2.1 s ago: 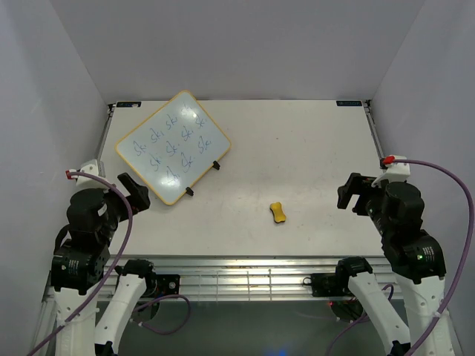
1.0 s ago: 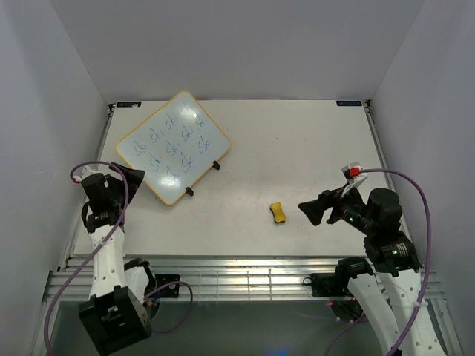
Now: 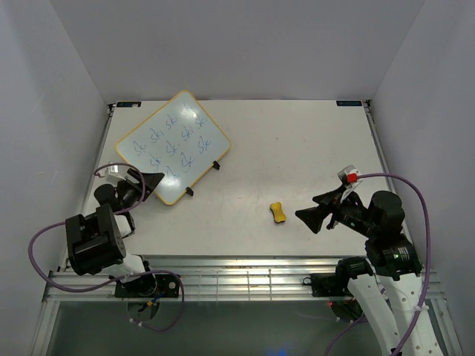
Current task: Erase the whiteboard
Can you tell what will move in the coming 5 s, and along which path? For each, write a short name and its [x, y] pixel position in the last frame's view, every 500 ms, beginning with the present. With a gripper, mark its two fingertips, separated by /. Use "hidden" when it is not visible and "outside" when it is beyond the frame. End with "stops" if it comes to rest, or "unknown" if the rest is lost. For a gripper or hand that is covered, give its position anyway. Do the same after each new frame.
yellow-framed whiteboard: [174, 147] [174, 146] [175, 145] [175, 144] [173, 126] [190, 126] [197, 174] [196, 187] [199, 191] [213, 198] [229, 206]
yellow bone-shaped eraser: [278, 213] [278, 213] [278, 213] [278, 213] [278, 213] [278, 213] [278, 213] [278, 213] [278, 211] [276, 207] [255, 204]
robot's left gripper: [156, 181]/[162, 173] [159, 178]/[161, 175] [162, 173]/[162, 173] [161, 171]/[161, 171] [149, 152]/[150, 152] [185, 148]/[185, 148] [178, 185]/[178, 185] [176, 198]/[177, 198] [177, 201]/[178, 201] [186, 208]/[187, 208] [200, 213]/[200, 213]
robot's right gripper: [296, 211]/[312, 197] [295, 212]/[311, 198] [295, 211]/[311, 198] [295, 211]/[311, 198] [294, 208]/[310, 196] [297, 187]/[315, 186] [275, 215]/[297, 209] [271, 213]/[288, 207] [273, 212]/[282, 209] [277, 203]/[284, 200] [249, 205]/[255, 200]

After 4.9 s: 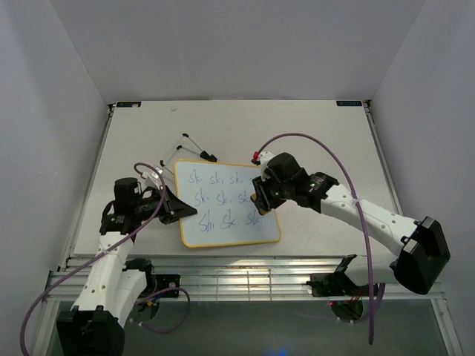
yellow-framed whiteboard: [226, 204] [243, 218] stops
yellow bone-shaped eraser: [260, 204] [225, 203] [209, 196] [217, 192] [208, 191] [240, 196] [248, 197] [228, 195] [273, 198] [247, 206] [239, 215]
robot's left gripper: [196, 211]/[196, 211] [210, 223]/[210, 223] stops
robot's right gripper: [256, 204]/[263, 199] [222, 202]/[228, 197] [203, 197]/[209, 192] [222, 189]/[228, 185] [207, 190]/[213, 185] [225, 197]/[230, 193] [265, 199]/[271, 198] [218, 194]/[224, 191] [281, 198]/[287, 199] [246, 204]/[252, 202] [229, 216]/[235, 213]

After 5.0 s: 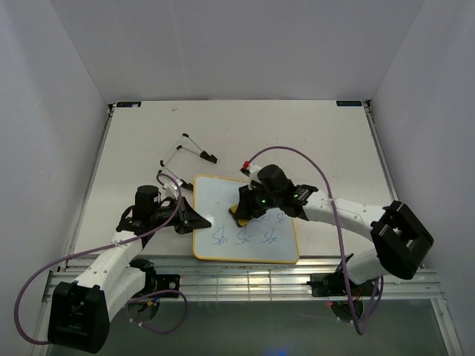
yellow-framed whiteboard: [245, 220] [244, 220] [243, 218] [243, 216] [243, 217] [243, 219] [243, 217] [242, 215] [243, 215] [242, 213] [238, 207]
yellow bone-shaped eraser: [238, 216] [259, 217] [212, 211] [215, 197] [213, 207] [229, 223] [223, 222] [223, 220] [236, 223] [215, 238] [235, 226]
robot's left gripper: [210, 225]/[210, 224] [210, 224]/[210, 223] [209, 223]/[209, 222] [209, 222]/[209, 222] [209, 224]/[209, 224] [209, 223]/[209, 223] [210, 221]/[210, 221] [210, 220]/[210, 220] [209, 220]/[210, 219] [210, 219]/[210, 219] [209, 214]/[209, 214]
robot's right gripper: [236, 215]/[241, 212] [254, 217]/[260, 214] [205, 214]/[211, 210] [217, 190]/[224, 187] [205, 210]/[210, 204] [228, 226]/[233, 220] [213, 221]/[218, 214] [211, 217]/[216, 210] [233, 223]/[239, 218] [194, 249]/[200, 242] [233, 225]/[240, 222]

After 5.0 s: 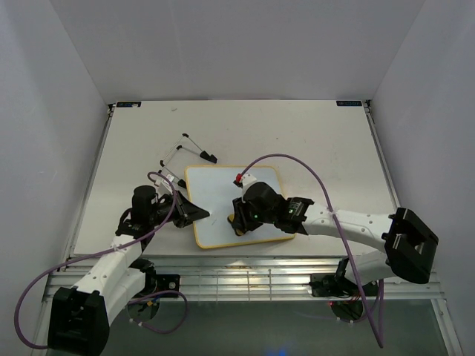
yellow-framed whiteboard: [237, 206] [243, 214] [244, 215] [243, 215] [241, 215] [235, 213] stops
yellow bone-shaped eraser: [237, 225] [215, 233] [243, 221] [249, 225] [244, 235] [267, 227] [264, 227] [258, 219] [271, 206] [262, 206] [280, 202]
robot's right gripper: [233, 225]/[239, 222] [213, 233]/[219, 228] [263, 211]/[270, 209] [219, 236]/[224, 231] [255, 229]/[260, 226] [265, 224]/[271, 224] [268, 227]/[274, 226] [253, 214]/[258, 213] [269, 206]/[275, 206] [259, 203]/[264, 202] [276, 202]/[281, 202]

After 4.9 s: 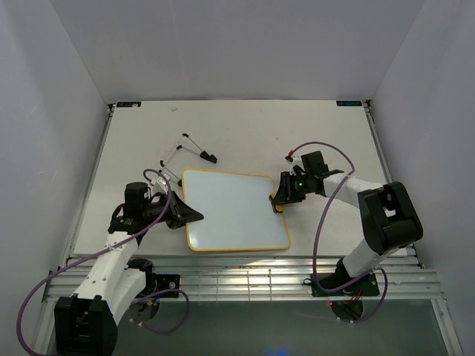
yellow-framed whiteboard: [235, 211] [232, 203] [226, 171] [208, 144] [174, 124] [170, 124] [174, 135] [174, 137] [173, 139] [167, 141] [173, 139]
yellow bone-shaped eraser: [277, 203] [302, 196] [313, 208] stops
robot's left gripper: [202, 217]/[202, 216] [202, 211]/[202, 211] [195, 182]/[195, 182] [188, 154]/[188, 154] [161, 146]/[162, 146] [160, 148]/[161, 148] [159, 154]/[159, 154] [159, 157]/[159, 157] [157, 162]/[158, 162] stops
robot's right gripper: [274, 202]/[279, 202] [301, 191]/[308, 191] [308, 206]/[321, 207] [308, 199]/[323, 200] [294, 198]/[316, 197] [293, 200]/[314, 197] stops

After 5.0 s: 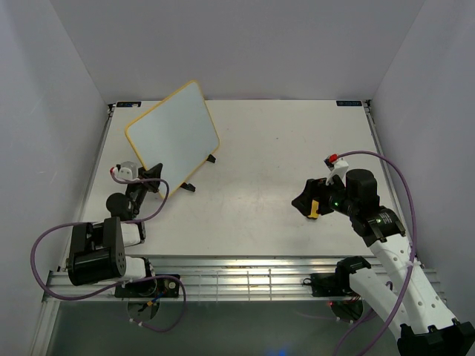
yellow-framed whiteboard: [173, 139] [173, 139] [171, 140] [167, 143] stops
robot's left gripper: [154, 162]/[159, 163] [154, 163]/[159, 165] [149, 165]/[158, 167] [143, 167]/[156, 169] [138, 168]/[155, 171] [143, 167]/[157, 170] [142, 169]/[155, 172] [140, 173]/[149, 174] [138, 173]/[144, 174] [131, 173]/[157, 176] [103, 159]/[132, 152]

